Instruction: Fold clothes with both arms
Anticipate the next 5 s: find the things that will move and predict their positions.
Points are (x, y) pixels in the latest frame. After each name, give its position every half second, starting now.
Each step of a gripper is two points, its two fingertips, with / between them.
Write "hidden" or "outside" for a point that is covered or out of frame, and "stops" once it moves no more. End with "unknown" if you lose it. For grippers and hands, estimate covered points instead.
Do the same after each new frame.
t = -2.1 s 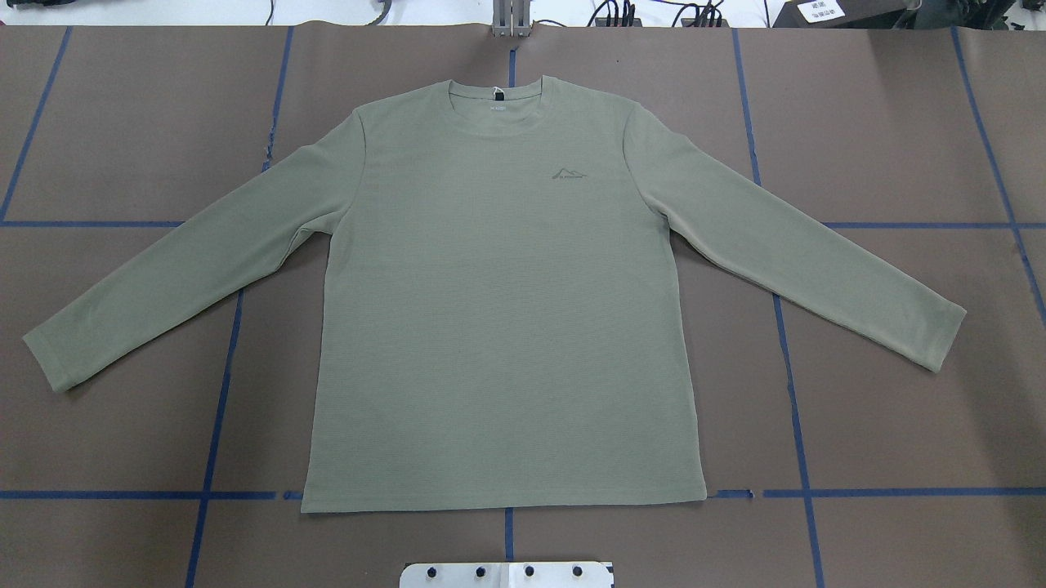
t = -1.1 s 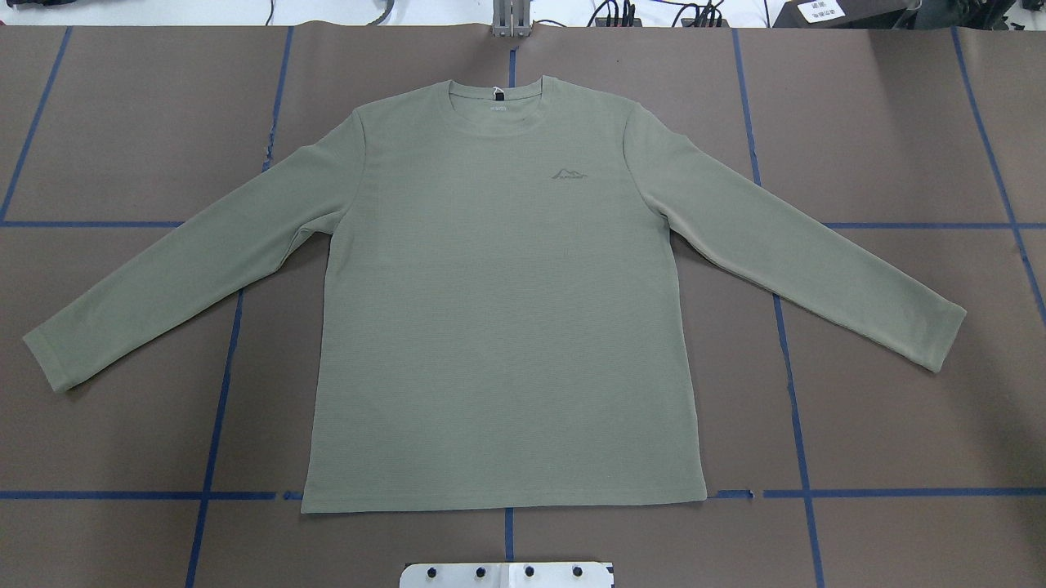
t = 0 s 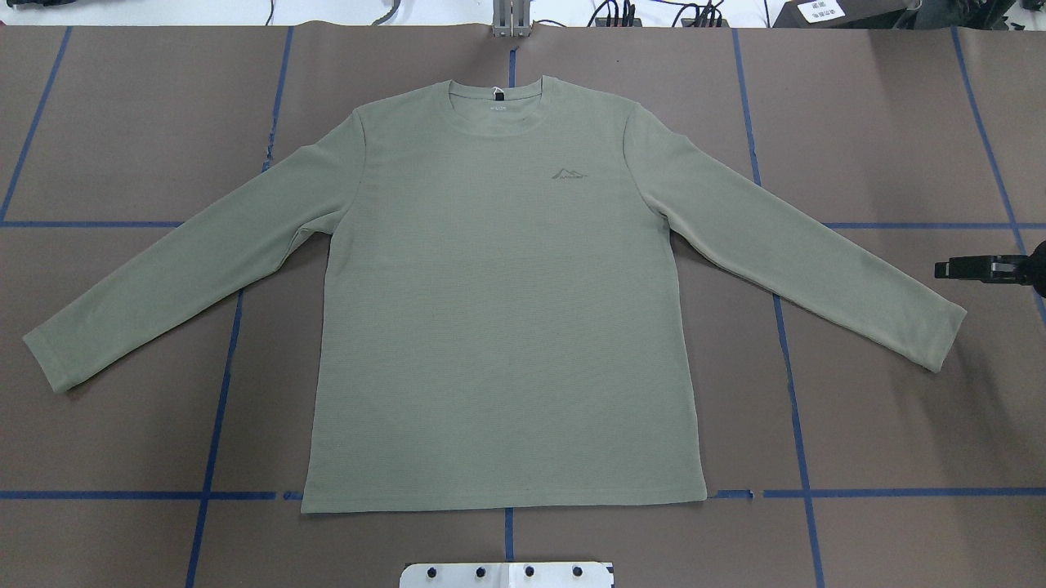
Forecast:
green long-sleeve shirt: (499, 296) (499, 296) (499, 296) (499, 296) (499, 296) (499, 296) (498, 296) (497, 296) (497, 294) (476, 294) (470, 297)
robot's right gripper: (938, 270)/(985, 272) (942, 290)/(982, 293) (939, 301)/(975, 303) (938, 307)/(973, 309) (940, 308)/(970, 310) (939, 310)/(969, 311) (942, 309)/(959, 310) (929, 292)/(930, 292) (902, 255)/(903, 255) (736, 176)/(737, 176) (503, 132)/(504, 132)

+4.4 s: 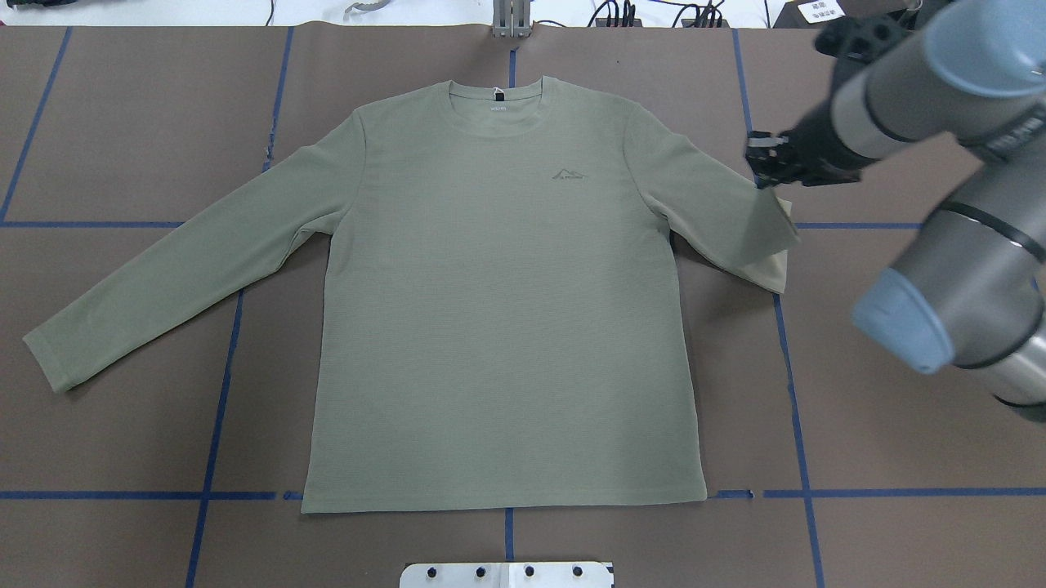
green long-sleeve shirt: (477, 294) (470, 297) (464, 300) stops
robot's left gripper: outside outside outside outside outside outside outside/(49, 298) (28, 337)/(76, 374) (35, 358)/(77, 393) (53, 369)/(71, 384) (70, 357)/(71, 358)
robot's right gripper: (764, 184)/(766, 184) (529, 133)/(531, 134) (379, 155)/(380, 155) (326, 168)/(337, 171) (281, 130)/(345, 149) (379, 74)/(453, 90) (603, 83)/(676, 81) (770, 114)/(842, 103) (782, 117)/(854, 106) (786, 121)/(858, 109) (792, 127)/(864, 115)

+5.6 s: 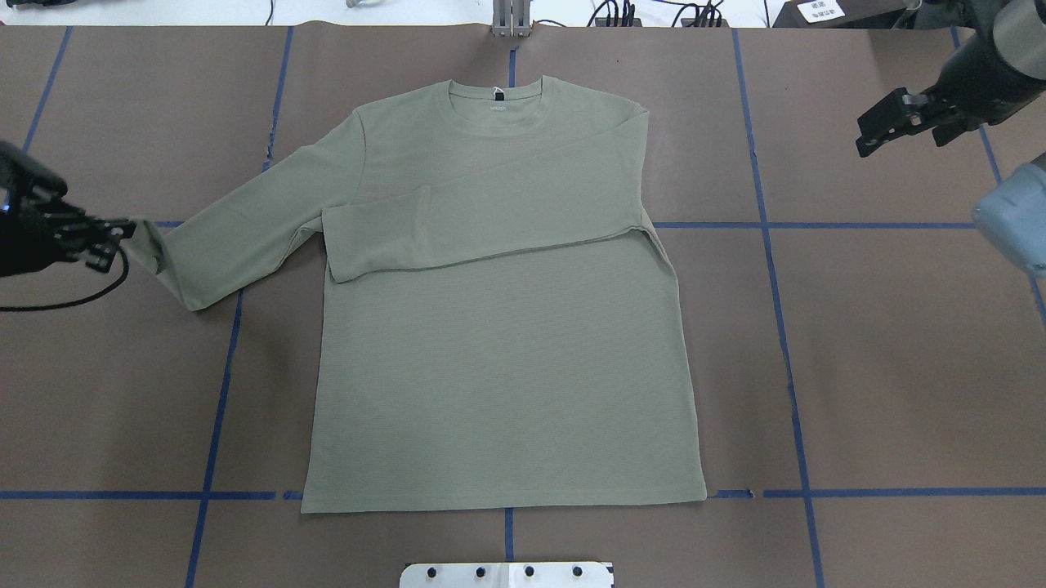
green long-sleeve shirt: (474, 297) (489, 298) (497, 300) stops
robot's left gripper: (132, 230)/(133, 230) (280, 104)/(282, 104) (479, 132)/(480, 132) (566, 215)/(567, 215) (601, 249)/(603, 250) (597, 252)/(635, 278) (512, 220)/(565, 251) (361, 166)/(411, 203) (295, 156)/(339, 199) stops
robot's right gripper: (861, 149)/(933, 139) (936, 158)/(1008, 146) (953, 156)/(1026, 146) (962, 156)/(1036, 148) (964, 159)/(1038, 151) (936, 155)/(1007, 143) (792, 150)/(858, 144) (639, 182)/(704, 182) (542, 203)/(592, 203) (527, 229)/(560, 229) (532, 250)/(556, 250)

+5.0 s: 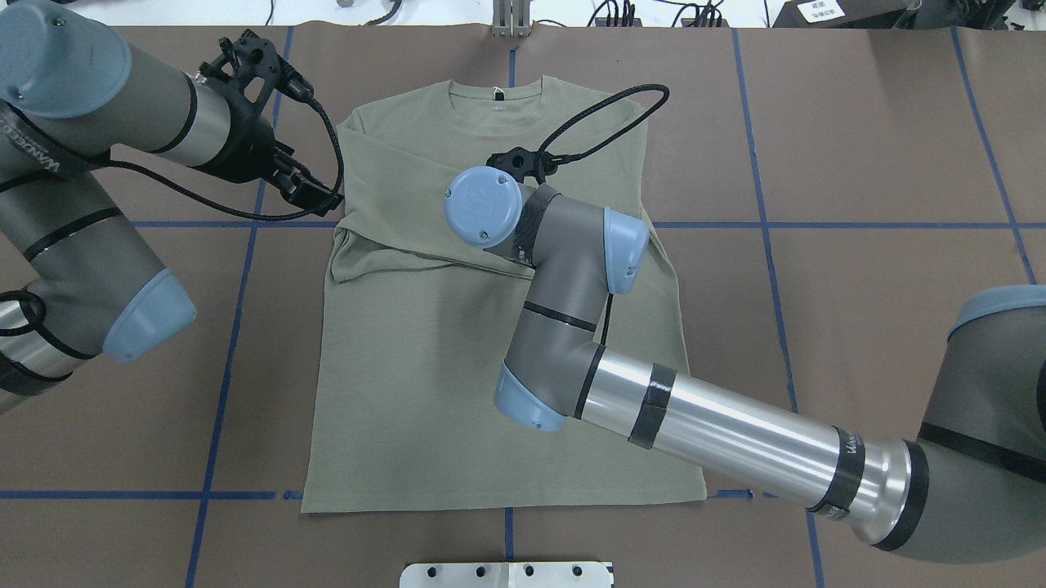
robot's left gripper: (293, 158)/(337, 201) (293, 159)/(337, 202) (295, 160)/(339, 203) (302, 160)/(349, 200) (303, 160)/(350, 199) (311, 173)/(362, 205) (322, 257)/(381, 275) (331, 392)/(390, 390) (315, 467)/(356, 459) (301, 487)/(343, 480) (300, 498)/(342, 491)
robot's right gripper: (532, 250)/(556, 250) (546, 250)/(557, 250) (578, 230)/(579, 230) (644, 240)/(645, 239) (646, 239)/(650, 238) (609, 236)/(652, 232) (638, 284)/(702, 297) (688, 382)/(747, 403) (709, 404)/(768, 428) stops

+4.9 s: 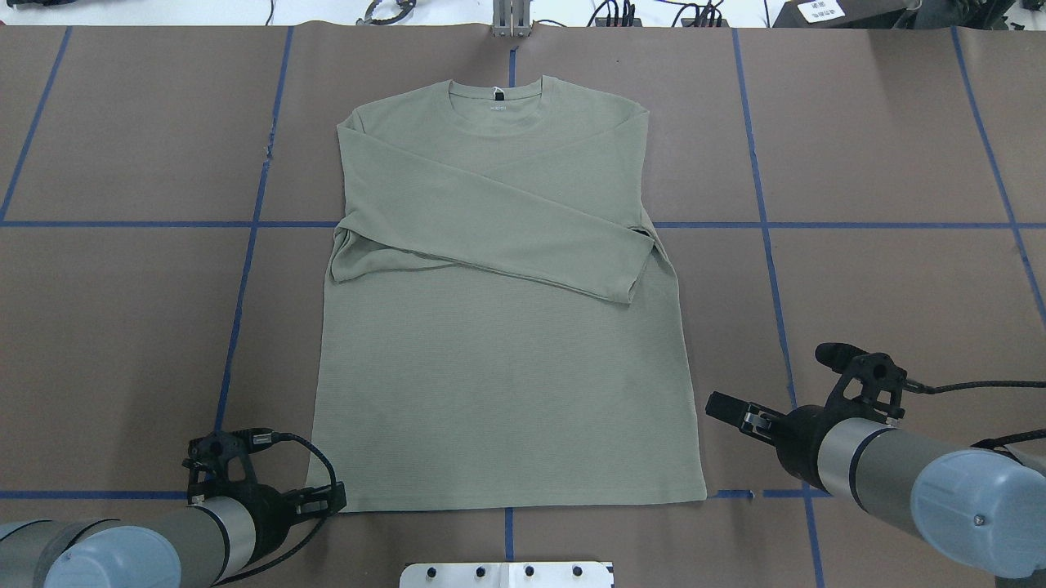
robot's left gripper: (300, 495)/(342, 488) (304, 504)/(341, 498) (307, 505)/(338, 500) (315, 502)/(316, 502) (312, 498)/(313, 497) (322, 493)/(324, 492) (329, 490)/(330, 490) (331, 487)/(332, 487) stops
robot's right gripper: (711, 403)/(770, 427) (711, 402)/(770, 426) (710, 403)/(769, 427) (710, 407)/(768, 430) (713, 426)/(767, 451) (713, 463)/(761, 492) (690, 472)/(736, 501) (680, 471)/(725, 500) (674, 474)/(716, 500) (678, 472)/(712, 492) (704, 476)/(706, 477)

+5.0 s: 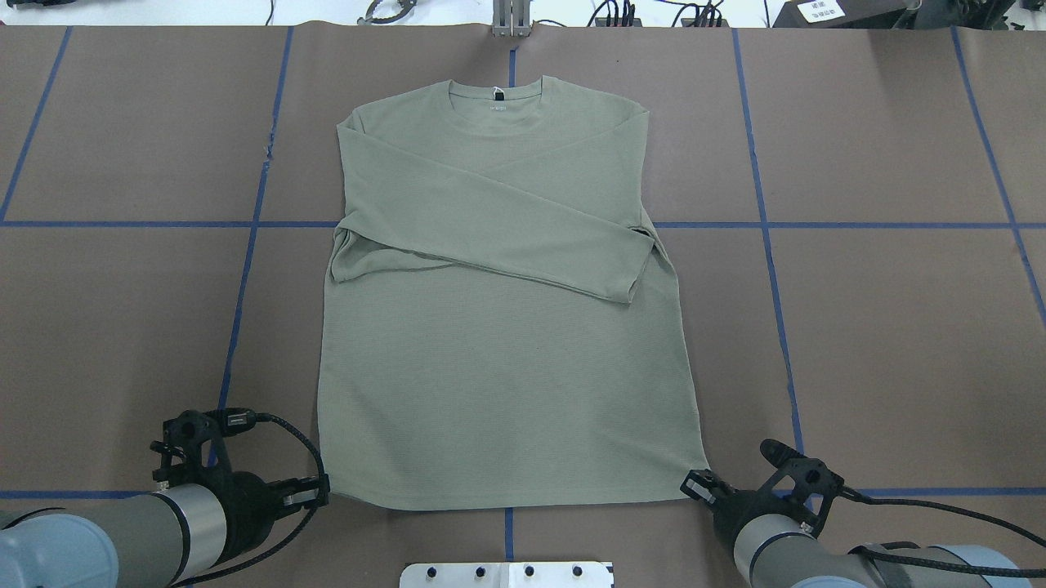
green long-sleeve shirt: (503, 304) (523, 352) (521, 401) (527, 318) (521, 281) (526, 275) stops
robot's left gripper: (326, 482)/(327, 482) (311, 492)/(312, 492) (267, 525)/(268, 525) (366, 346)/(367, 346) (313, 200)/(314, 200) (345, 163)/(346, 163) (361, 153)/(362, 153) (359, 161)/(361, 162) (346, 164)/(382, 173) (325, 239)/(376, 250) (326, 310)/(366, 313)
robot's right gripper: (705, 476)/(707, 477) (744, 527)/(747, 528) (757, 546)/(761, 547) (749, 425)/(753, 426) (719, 287)/(722, 288) (705, 201)/(707, 202) (685, 154)/(687, 154) (686, 155)/(688, 155) (671, 156)/(708, 164) (669, 162)/(728, 174) (666, 161)/(726, 173)

